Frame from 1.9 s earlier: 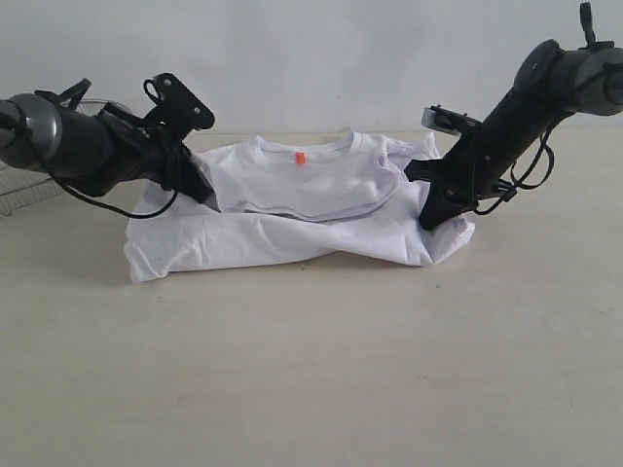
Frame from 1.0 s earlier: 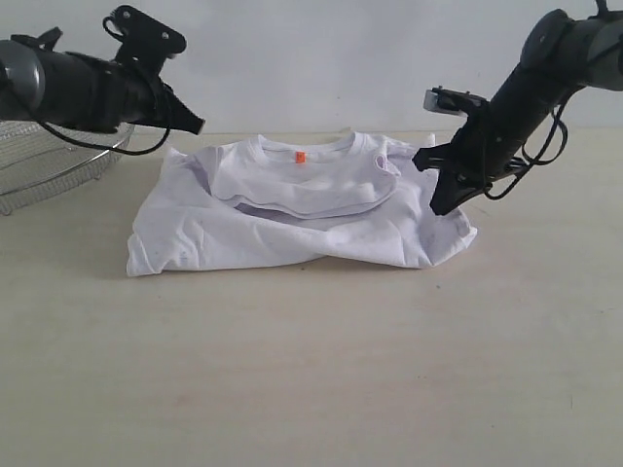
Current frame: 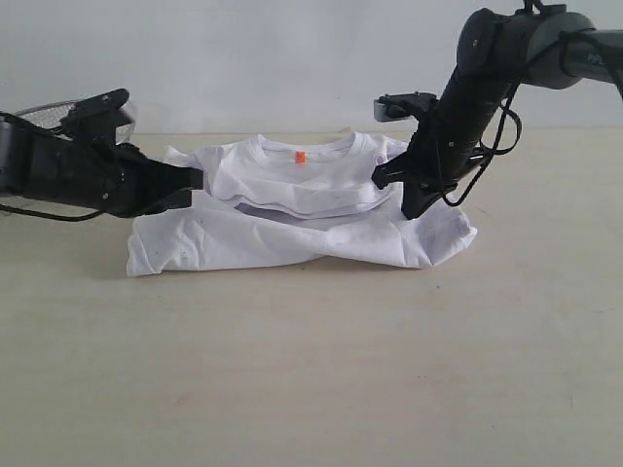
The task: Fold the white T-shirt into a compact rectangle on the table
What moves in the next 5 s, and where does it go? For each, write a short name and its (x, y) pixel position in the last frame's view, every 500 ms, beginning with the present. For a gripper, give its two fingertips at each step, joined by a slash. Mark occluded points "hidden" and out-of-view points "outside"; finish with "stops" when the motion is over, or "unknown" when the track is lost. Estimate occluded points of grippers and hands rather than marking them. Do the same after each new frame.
white T-shirt: (296, 204) (296, 206) (297, 209) (296, 217) (293, 248) (302, 292) (296, 326) (293, 342) (294, 342) stops
robot's left gripper: (186, 196)/(190, 196) (172, 238)/(175, 237) (161, 268)/(165, 268) (160, 276)/(163, 276) (134, 323)/(137, 323) (125, 400)/(129, 400) (124, 309)/(128, 309) (156, 252)/(160, 253) (160, 263)/(163, 264) stops
robot's right gripper: (406, 215)/(406, 215) (416, 219)/(416, 219) (437, 234)/(437, 234) (443, 254)/(443, 254) (457, 282)/(457, 282) (495, 366)/(495, 366) (461, 281)/(466, 280) (391, 270)/(426, 268) (366, 261)/(399, 257) (378, 207)/(378, 207) (382, 194)/(388, 193)

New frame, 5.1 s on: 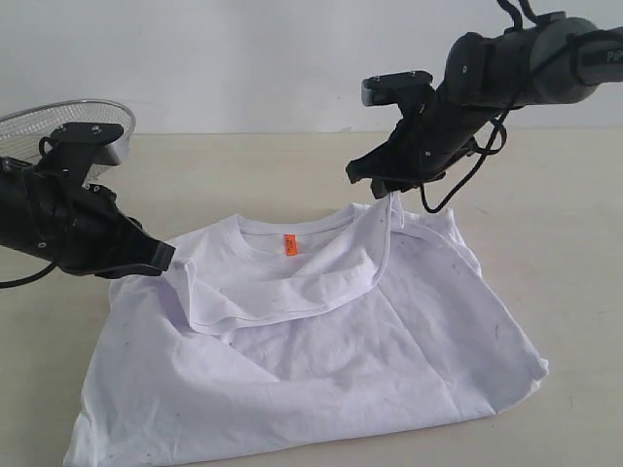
white T-shirt: (297, 339) (296, 339) (296, 340) (295, 335) (293, 328) (292, 327) (292, 326) (292, 326) (292, 326) (289, 321) (286, 316)
robot's left gripper: (159, 264)/(162, 264) (162, 288)/(165, 289) (183, 342)/(186, 343) (251, 337)/(254, 338) (226, 199)/(229, 201) (168, 198)/(171, 200) (157, 180)/(159, 181) (203, 168)/(212, 171) (209, 204)/(230, 211) (213, 213)/(215, 214) (184, 176)/(187, 176)
robot's right gripper: (373, 194)/(396, 189) (420, 230)/(420, 230) (417, 266)/(418, 266) (416, 294)/(416, 294) (416, 295)/(416, 295) (416, 295)/(416, 295) (416, 294)/(416, 294) (416, 295)/(416, 295) (416, 295)/(416, 295) (417, 295)/(417, 295) (423, 294)/(423, 294)

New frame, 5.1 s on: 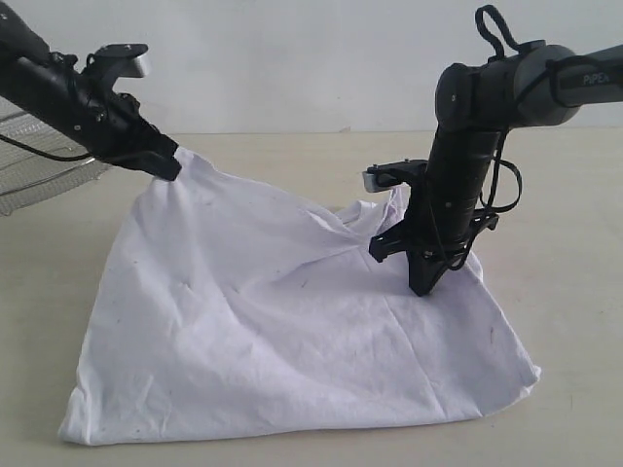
white T-shirt: (285, 315) (288, 315) (290, 315) (310, 313) (322, 312) (322, 311) (322, 311) (322, 311) (322, 311) (328, 310) (332, 309)
robot's left gripper: (172, 171)/(175, 171) (167, 187)/(170, 188) (124, 163)/(155, 171) (201, 240)/(203, 241) (224, 297)/(227, 298) (225, 296)/(227, 297) (225, 296)/(227, 297) (225, 296)/(227, 297) (225, 296)/(227, 297) (224, 278)/(227, 279) (212, 326)/(215, 327)
robot's right gripper: (423, 294)/(423, 294) (423, 294)/(423, 294) (428, 294)/(428, 294) (467, 270)/(467, 270) (388, 210)/(388, 210) (448, 185)/(448, 185) (450, 191)/(460, 192) (437, 198)/(464, 202) (431, 216)/(433, 216) (454, 189)/(454, 189) (478, 194)/(478, 194)

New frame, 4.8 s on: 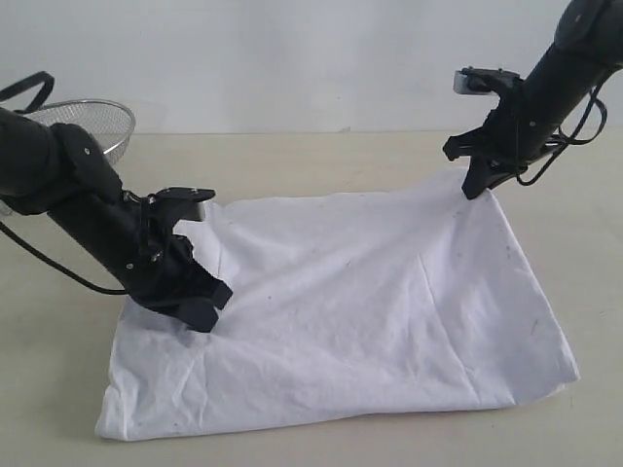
white T-shirt: (333, 308) (332, 310) (331, 311) (331, 311) (324, 308) (317, 306) (323, 305) (333, 303) (378, 303) (369, 303) (339, 306)
robot's left gripper: (212, 321)/(215, 322) (213, 325)/(216, 326) (213, 324)/(215, 325) (213, 324)/(215, 325) (193, 310)/(196, 311) (199, 299)/(202, 300) (199, 299)/(201, 299) (218, 302)/(221, 302) (277, 295)/(279, 296) (278, 291)/(280, 292) (253, 274)/(256, 275)
robot's right gripper: (468, 193)/(468, 193) (490, 211)/(525, 203) (503, 198)/(527, 194) (505, 224)/(541, 220) (570, 247)/(570, 247) (510, 273)/(537, 292) (429, 278)/(457, 296) (466, 296)/(468, 297) (528, 285)/(529, 285) (445, 225)/(446, 225) (342, 219)/(343, 219)

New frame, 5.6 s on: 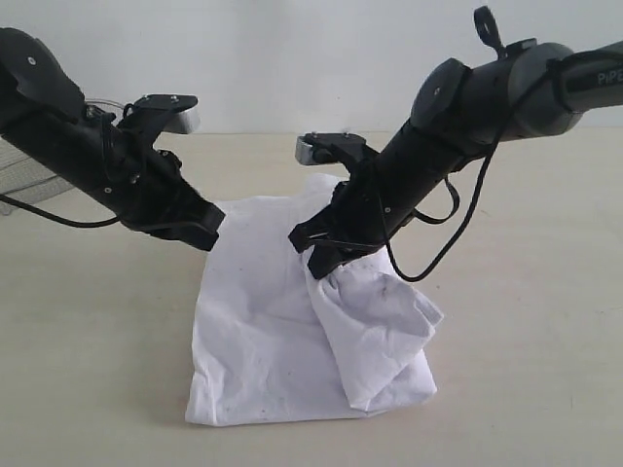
robot's left gripper: (212, 241)/(215, 242) (206, 264)/(208, 265) (205, 265)/(208, 266) (200, 260)/(203, 261) (197, 257)/(200, 258) (161, 254)/(164, 255) (148, 261)/(151, 262) (159, 257)/(162, 257) (254, 232)/(257, 234) (278, 269)/(281, 271) (259, 265)/(262, 267)
robot's right gripper: (314, 272)/(315, 271) (277, 260)/(279, 260) (260, 289)/(293, 276) (295, 218)/(308, 212) (396, 291)/(396, 291) (346, 342)/(346, 342) (217, 318)/(217, 318) (348, 239)/(348, 239) (363, 236)/(363, 236) (353, 268)/(353, 268) (352, 274)/(352, 274)

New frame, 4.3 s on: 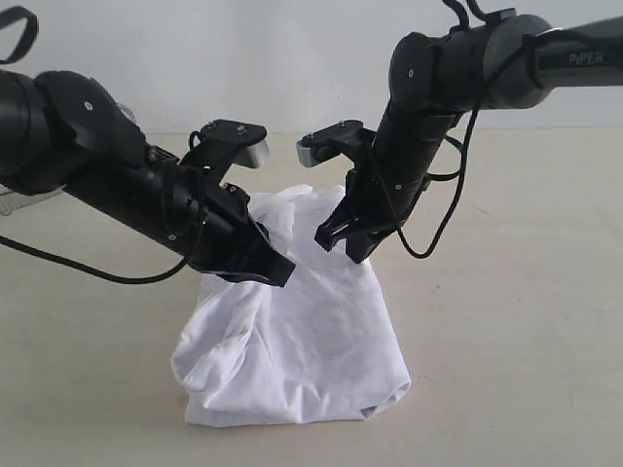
white T-shirt: (290, 315) (290, 315) (290, 315) (288, 314) (287, 314) (284, 312) (280, 309) (276, 307) stops
robot's left gripper: (281, 271)/(284, 273) (265, 265)/(268, 266) (250, 257)/(273, 274) (248, 280)/(282, 298) (249, 287)/(253, 289) (242, 254)/(246, 256) (225, 287)/(229, 289) (205, 277)/(209, 278) (192, 276)/(196, 278) (149, 244)/(194, 258) (177, 218)/(182, 219)
robot's right gripper: (354, 257)/(354, 257) (351, 271)/(351, 271) (350, 257)/(350, 257) (349, 254)/(349, 253) (350, 257)/(350, 257) (321, 245)/(321, 245) (327, 280)/(327, 280) (339, 281)/(339, 281) (340, 281)/(340, 281) stops

